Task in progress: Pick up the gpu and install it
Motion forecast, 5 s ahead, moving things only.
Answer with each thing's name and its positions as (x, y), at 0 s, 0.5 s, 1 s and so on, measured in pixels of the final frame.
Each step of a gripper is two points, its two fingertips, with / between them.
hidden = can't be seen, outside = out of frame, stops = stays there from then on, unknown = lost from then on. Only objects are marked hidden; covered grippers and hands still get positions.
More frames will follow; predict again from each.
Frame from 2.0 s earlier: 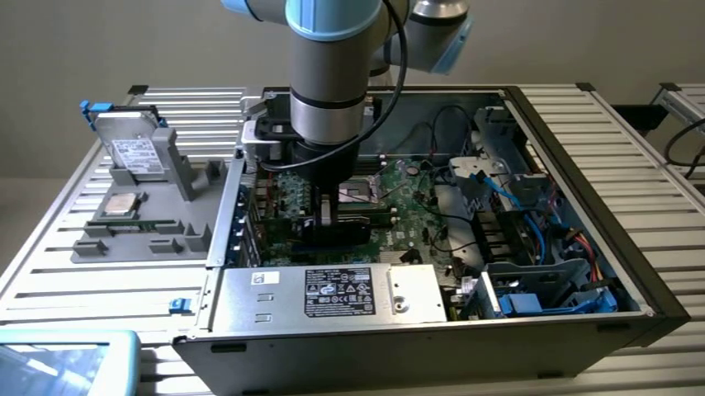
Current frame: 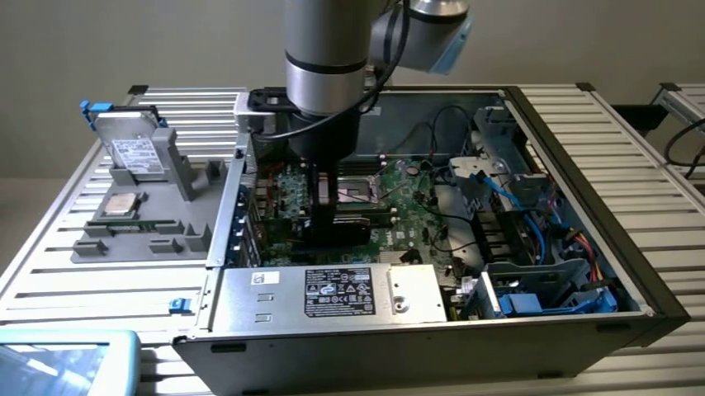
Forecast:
gripper: (319, 209)/(320, 227) (318, 201)/(319, 219) (318, 200)/(319, 218) (318, 200)/(319, 218) (318, 200)/(319, 217) (318, 200)/(319, 217) (319, 206)/(319, 212) (316, 209)/(316, 210) (315, 210)/(315, 211) stops

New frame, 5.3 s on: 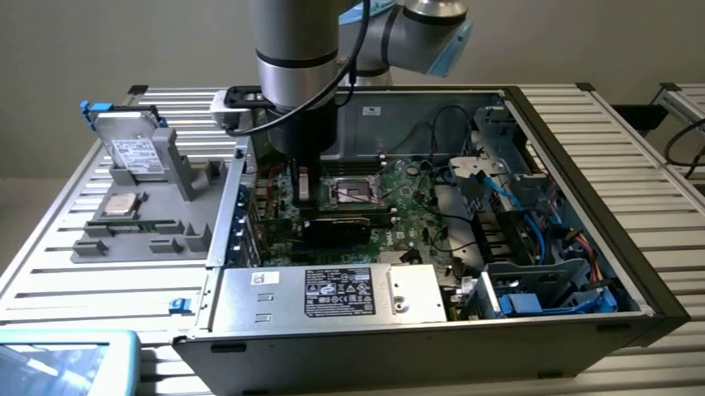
gripper: (309, 212)/(309, 213) (308, 213)/(308, 214) (309, 215)/(309, 216) (309, 217)/(309, 218) (309, 210)/(309, 211) (316, 209)/(316, 210) (318, 209)/(318, 210) (324, 210)/(324, 211) (324, 214)/(324, 215) stops

